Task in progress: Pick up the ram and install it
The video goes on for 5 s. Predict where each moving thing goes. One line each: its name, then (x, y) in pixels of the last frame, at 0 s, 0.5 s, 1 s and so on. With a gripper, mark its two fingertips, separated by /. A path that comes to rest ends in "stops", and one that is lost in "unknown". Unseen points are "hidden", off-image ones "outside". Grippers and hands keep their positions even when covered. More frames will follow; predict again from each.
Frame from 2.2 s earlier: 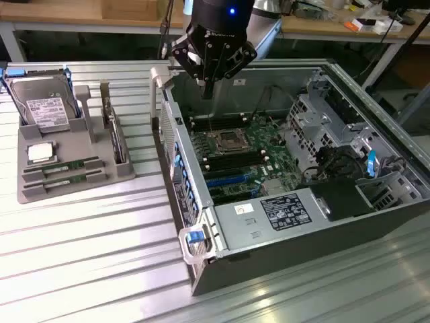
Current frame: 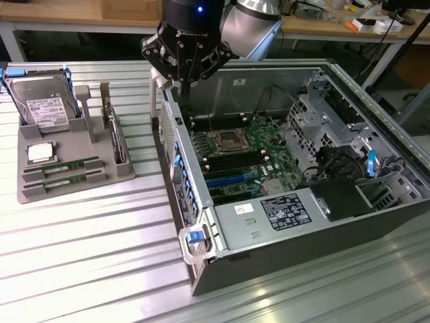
gripper: (186, 97)/(186, 97) (181, 98)/(181, 98) (178, 98)/(177, 98) (173, 98)/(173, 98) (169, 98)/(169, 98) (165, 99)/(165, 99) (159, 99)/(159, 99) (154, 99)/(153, 99) (150, 100)/(150, 100) (144, 100)/(144, 100) (141, 100)/(141, 100)

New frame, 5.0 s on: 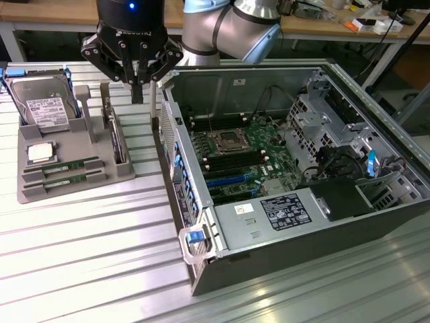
gripper: (141, 100)/(141, 100) (137, 100)/(136, 100) (133, 101)/(133, 101) (128, 101)/(128, 101) (122, 101)/(122, 101) (115, 102)/(115, 102) (109, 102)/(109, 102) (104, 102)/(104, 102) (99, 103)/(98, 103) (94, 103)/(94, 103) (86, 103)/(86, 103)

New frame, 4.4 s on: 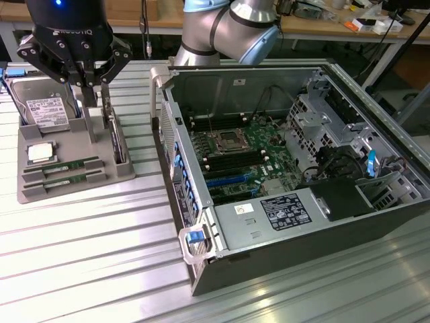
gripper: (95, 103)/(95, 103) (89, 103)/(89, 103) (81, 104)/(81, 104) (76, 104)/(76, 104) (67, 105)/(67, 105) (60, 105)/(59, 105) (51, 106)/(51, 106) (42, 106)/(42, 106) (32, 107)/(32, 107) (22, 108)/(22, 108) (14, 108)/(14, 108)

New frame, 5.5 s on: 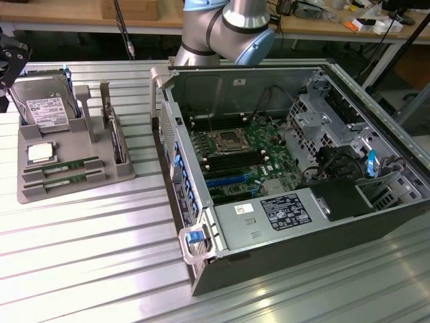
gripper: (4, 109)/(4, 109) outside outside outside outside outside outside outside outside outside outside

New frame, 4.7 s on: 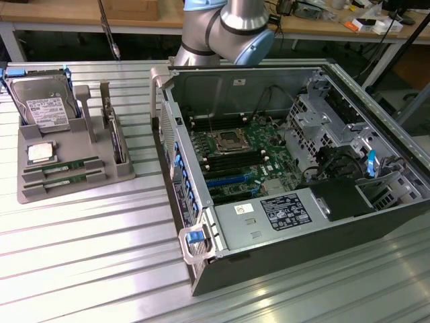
gripper: outside (9, 113)/(9, 113) (43, 114)/(43, 114) (57, 113)/(57, 113) stops

